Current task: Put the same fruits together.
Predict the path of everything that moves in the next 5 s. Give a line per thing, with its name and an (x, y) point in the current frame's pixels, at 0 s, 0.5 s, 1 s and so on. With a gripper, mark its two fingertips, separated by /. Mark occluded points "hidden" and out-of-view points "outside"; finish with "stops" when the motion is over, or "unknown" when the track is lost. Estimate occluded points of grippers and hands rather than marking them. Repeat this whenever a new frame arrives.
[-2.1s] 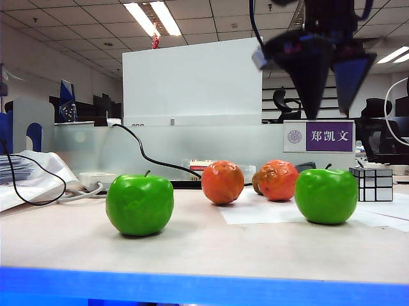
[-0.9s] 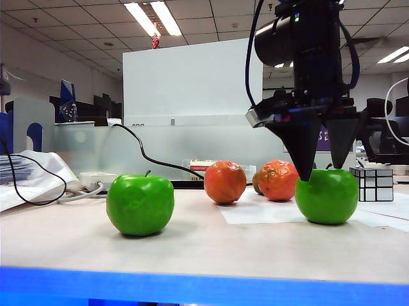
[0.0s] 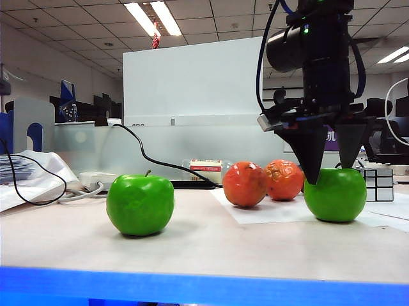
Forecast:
green apple: (335, 194) (335, 196) (336, 196) (337, 195) (304, 183) (247, 176) (226, 176) (207, 188) (207, 196) (210, 198) (206, 204)
reddish orange: (245, 184) (235, 184) (237, 184) (243, 185) (235, 186) stops
robot's right gripper: (313, 184)/(347, 172) (313, 201)/(347, 186) (318, 200)/(348, 187) (318, 200)/(347, 189) (294, 176)/(325, 172) (232, 172)/(263, 166) (207, 169)/(242, 164) (184, 183)/(220, 177) (188, 192)/(223, 183) (190, 193)/(225, 184) (186, 194)/(226, 183)

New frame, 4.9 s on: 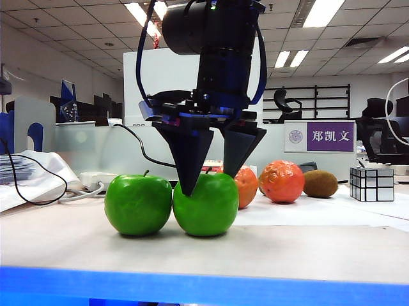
robot's left gripper: outside/(11, 94) outside/(11, 94) outside/(11, 62) outside outside outside outside outside stops
robot's right gripper: (186, 194)/(227, 183) (189, 147)/(229, 137) outside outside outside outside (403, 47)/(405, 48) (375, 60)/(376, 61) (379, 67)/(380, 68) (383, 69)/(384, 70) outside

